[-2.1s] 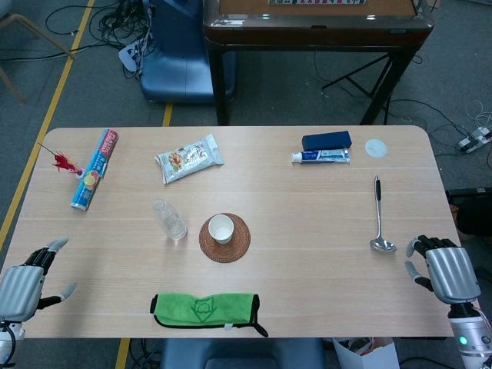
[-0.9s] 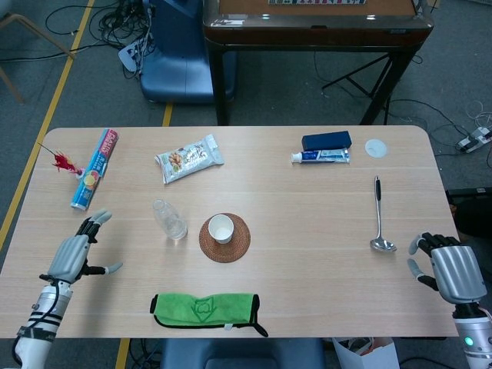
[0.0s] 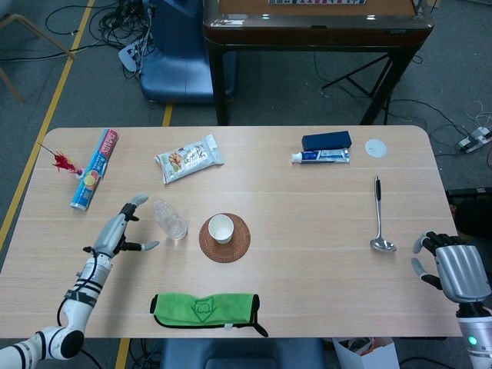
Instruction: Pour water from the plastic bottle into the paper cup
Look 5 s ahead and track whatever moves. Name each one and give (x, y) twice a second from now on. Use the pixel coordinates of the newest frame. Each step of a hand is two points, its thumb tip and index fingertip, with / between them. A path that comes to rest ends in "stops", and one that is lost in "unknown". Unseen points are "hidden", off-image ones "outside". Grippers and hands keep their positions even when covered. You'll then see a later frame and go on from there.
left robot hand: (159, 242)/(148, 197) (171, 238)/(160, 194) (177, 233)/(164, 192) (182, 230)/(169, 190) (184, 229)/(172, 197) (184, 228)/(171, 204) (187, 229)/(177, 205) (188, 230)/(183, 206) (185, 231)/(186, 207) (181, 231)/(189, 207) (176, 228)/(189, 206)

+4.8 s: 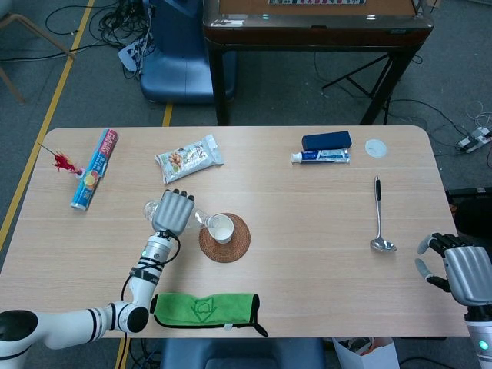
clear plastic bottle: (178, 215) (173, 213) (174, 213) (173, 214) (172, 214) (173, 214) (175, 217) (181, 221) (183, 217) (165, 210) (149, 211)
left robot hand: (178, 229)/(190, 206) (172, 227)/(187, 205) (172, 227)/(188, 207) (171, 228)/(188, 208) (169, 228)/(187, 208) (171, 228)/(188, 208) (175, 230)/(190, 209) (182, 233)/(192, 210) (188, 230)/(186, 204) (181, 214)/(168, 194) (165, 211)/(146, 195)

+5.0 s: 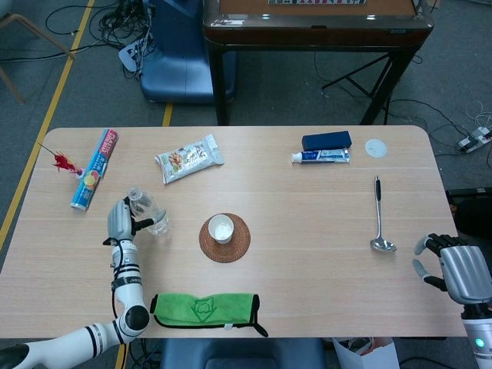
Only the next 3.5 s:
clear plastic bottle: (149, 211) (152, 220) (155, 224) (157, 227) stops
left robot hand: (165, 211)/(146, 195) (168, 220)/(149, 204) (171, 228)/(155, 207) (173, 231)/(156, 201) (174, 237)/(151, 195) (160, 240)/(137, 199) (145, 252)/(125, 209) (127, 254)/(109, 206)

